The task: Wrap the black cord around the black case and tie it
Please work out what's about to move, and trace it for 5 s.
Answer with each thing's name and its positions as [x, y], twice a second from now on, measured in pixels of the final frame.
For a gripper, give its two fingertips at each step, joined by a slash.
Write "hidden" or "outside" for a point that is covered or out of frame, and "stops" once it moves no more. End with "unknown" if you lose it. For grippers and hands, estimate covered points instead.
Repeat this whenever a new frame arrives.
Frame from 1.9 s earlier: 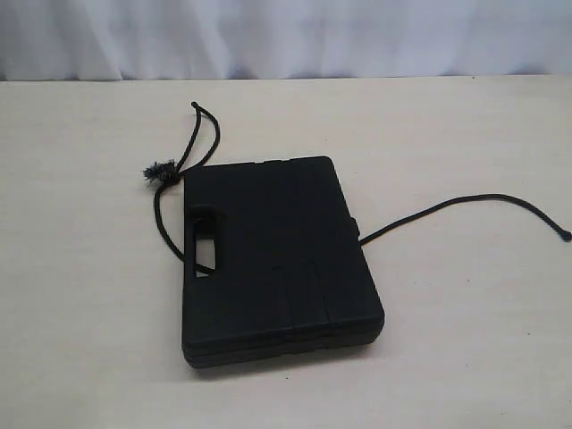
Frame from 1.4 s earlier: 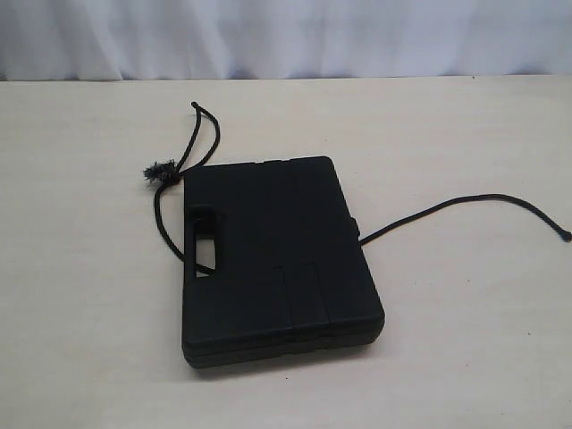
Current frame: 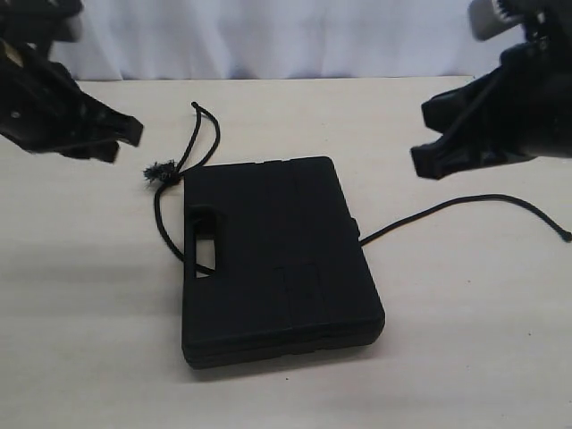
black plastic case: [277, 262] [277, 262] [277, 262] [271, 264] [291, 227] [310, 216] [327, 218] [335, 216] stops
robot's left gripper: [92, 152]/[117, 156] [159, 235]/[192, 231] [180, 253]/[211, 247] [197, 247]/[211, 242] [221, 182]/[234, 176] [240, 200]/[253, 191] [247, 202]/[261, 191] [256, 195]/[269, 184] stops
robot's right gripper: [425, 115]/[429, 113] [413, 138]/[417, 135] [412, 135]/[416, 133] [412, 135]/[416, 132] [385, 185]/[388, 179] [331, 315]/[342, 229] [302, 312]/[330, 236] [317, 326]/[334, 259] [329, 311]/[358, 245] [330, 324]/[375, 253] [337, 327]/[382, 260]

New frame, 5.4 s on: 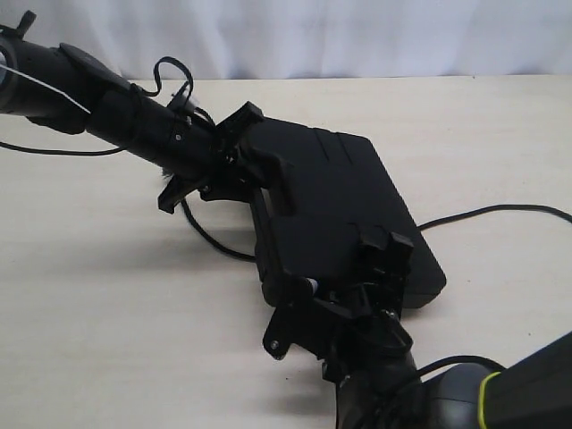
black plastic case: [338, 214] [339, 211] [336, 204] [340, 198] [344, 201] [344, 208] [341, 210] [337, 167] [362, 142] [404, 161] [415, 164]
black cord: [315, 209] [315, 209] [315, 210] [315, 212] [315, 214] [316, 221] [316, 245] [314, 202] [312, 205] [329, 243] [345, 234]
robot's left gripper: [258, 194]/[271, 183] [263, 182]/[277, 174] [230, 124]/[252, 110] [127, 191]/[147, 203] [158, 151]/[183, 167] [199, 171]/[204, 174] [207, 218]/[211, 224] [196, 99]/[203, 103] [182, 163]/[180, 170] [222, 182]/[220, 190] [246, 171]/[242, 180]
robot's right gripper: [336, 295]/[364, 243] [335, 292]/[363, 244] [344, 297]/[381, 248] [334, 301]/[378, 254] [366, 317]/[415, 275] [349, 330]/[398, 288] [329, 314]/[381, 277] [333, 186]/[382, 164] [360, 194]/[410, 173] [401, 234]/[452, 214] [420, 244]/[471, 223]

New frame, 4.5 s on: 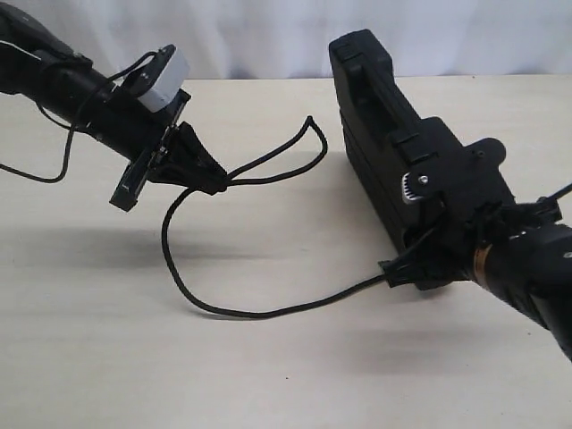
black cord: [329, 243] [345, 234] [362, 236] [365, 224] [369, 212] [367, 225] [355, 228] [316, 244] [306, 250] [310, 249] [312, 247]
robot's left gripper: [222, 182]/[220, 190] [246, 171]/[242, 180] [287, 175]/[283, 184] [321, 203]/[319, 211] [304, 149]/[306, 156] [352, 133]/[354, 141] [296, 162]/[297, 169] [194, 193]/[201, 205] [219, 146]/[251, 145] [268, 162]/[269, 163] [274, 150]/[281, 178]
robot's right gripper: [401, 234]/[452, 214] [420, 244]/[471, 223] [419, 242]/[470, 221] [417, 243]/[467, 221] stops

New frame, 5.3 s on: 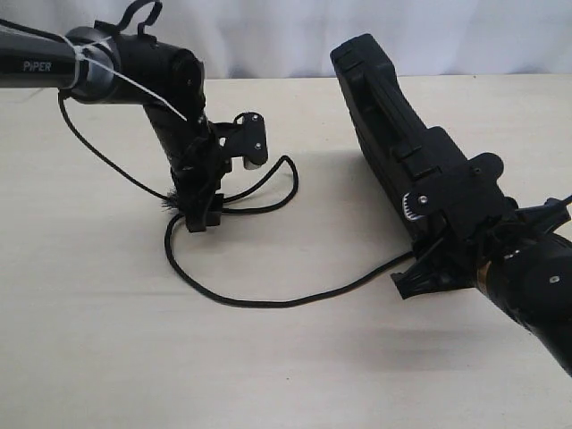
black plastic case: [413, 164] [413, 164] [413, 164] [398, 171] [390, 175] [390, 175] [387, 177] [380, 183] [370, 200] [364, 211] [364, 211]
black cord: [311, 247] [324, 241] [357, 241] [373, 225] [379, 216] [379, 216] [379, 217] [377, 219] [381, 222] stops
robot's left gripper: [217, 189]/[217, 223] [223, 189]/[222, 191] [308, 186]/[308, 188] [342, 151]/[342, 153] [342, 152]/[342, 154] [342, 152]/[342, 154] [342, 153]/[342, 154] [321, 156]/[322, 175] [302, 140]/[297, 171] [344, 147]/[340, 177] [359, 157]/[362, 185]
robot's right gripper: [413, 244]/[463, 221] [412, 244]/[462, 222] [412, 244]/[461, 222] [410, 249]/[457, 222] [393, 222]/[465, 203] [435, 114]/[479, 107] [391, 115]/[425, 115] [406, 108]/[411, 108] [409, 111]/[414, 111] [412, 103]/[416, 103] [412, 104]/[416, 104]

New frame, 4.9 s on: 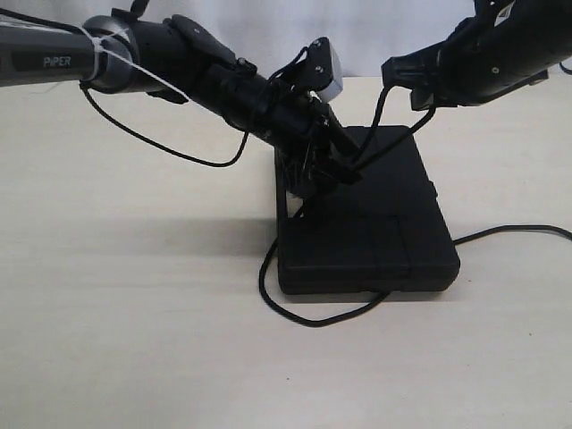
black cord: [384, 223] [384, 223] [381, 225] [376, 228] [372, 230] [371, 230] [371, 224] [366, 206] [371, 183] [370, 171] [367, 167]
robot's left gripper: [357, 153]/[360, 181] [366, 174]/[367, 177] [356, 177]/[356, 179] [342, 189]/[341, 191] [330, 190]/[330, 192] [330, 190]/[330, 192] [330, 190]/[330, 192] [330, 190]/[330, 192] [323, 171]/[323, 173] [326, 167]/[326, 168] [301, 143]/[301, 144]
robot's right gripper: [412, 104]/[416, 104] [407, 122]/[447, 120] [507, 203]/[553, 199] [496, 225]/[540, 227] [499, 220]/[539, 234] [497, 225]/[519, 237] [483, 200]/[487, 202] [440, 151]/[444, 150] [460, 105]/[464, 103] [458, 63]/[462, 60] [451, 172]/[452, 168]

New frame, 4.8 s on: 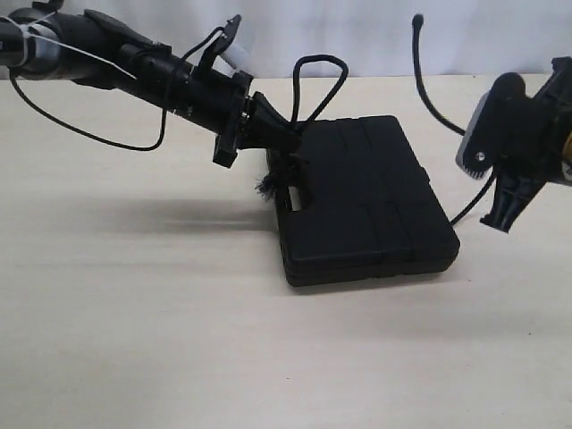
black cord: [368, 165] [364, 169] [360, 173] [359, 176] [359, 175] [362, 174] [366, 174] [371, 174] stops
robot's left gripper: [306, 145]/[306, 147] [301, 143]/[301, 145] [312, 151]/[312, 152] [321, 151]/[322, 152] [324, 142]/[325, 142] [335, 132]/[336, 131] [361, 148]/[362, 147] [349, 183]/[363, 180] [310, 124]/[323, 135] [359, 69]/[385, 80] [384, 78]/[384, 79]
robot's right gripper: [469, 137]/[471, 133] [422, 184]/[422, 180] [408, 176]/[409, 172] [429, 177]/[429, 173] [421, 169]/[422, 165] [416, 176]/[417, 173] [400, 151]/[402, 147] [402, 147]/[403, 143] stops

